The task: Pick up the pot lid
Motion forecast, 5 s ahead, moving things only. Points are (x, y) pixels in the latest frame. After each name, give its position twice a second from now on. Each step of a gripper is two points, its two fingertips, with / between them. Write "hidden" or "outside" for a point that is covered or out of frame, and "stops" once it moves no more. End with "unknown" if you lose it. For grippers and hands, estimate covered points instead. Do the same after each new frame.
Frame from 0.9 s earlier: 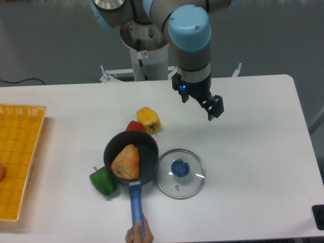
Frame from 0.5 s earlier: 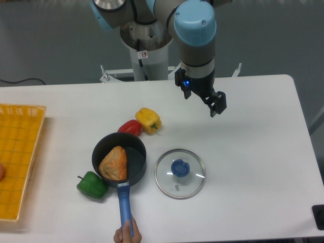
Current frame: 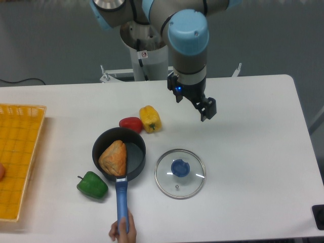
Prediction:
gripper: (203, 119)/(180, 101) (193, 127)/(171, 109) (191, 135)/(166, 121) (194, 151)/(168, 142) (200, 169)/(173, 160) (199, 173)/(173, 163) (196, 174)/(171, 164) (192, 174)/(167, 164) (191, 172)/(167, 162) stops

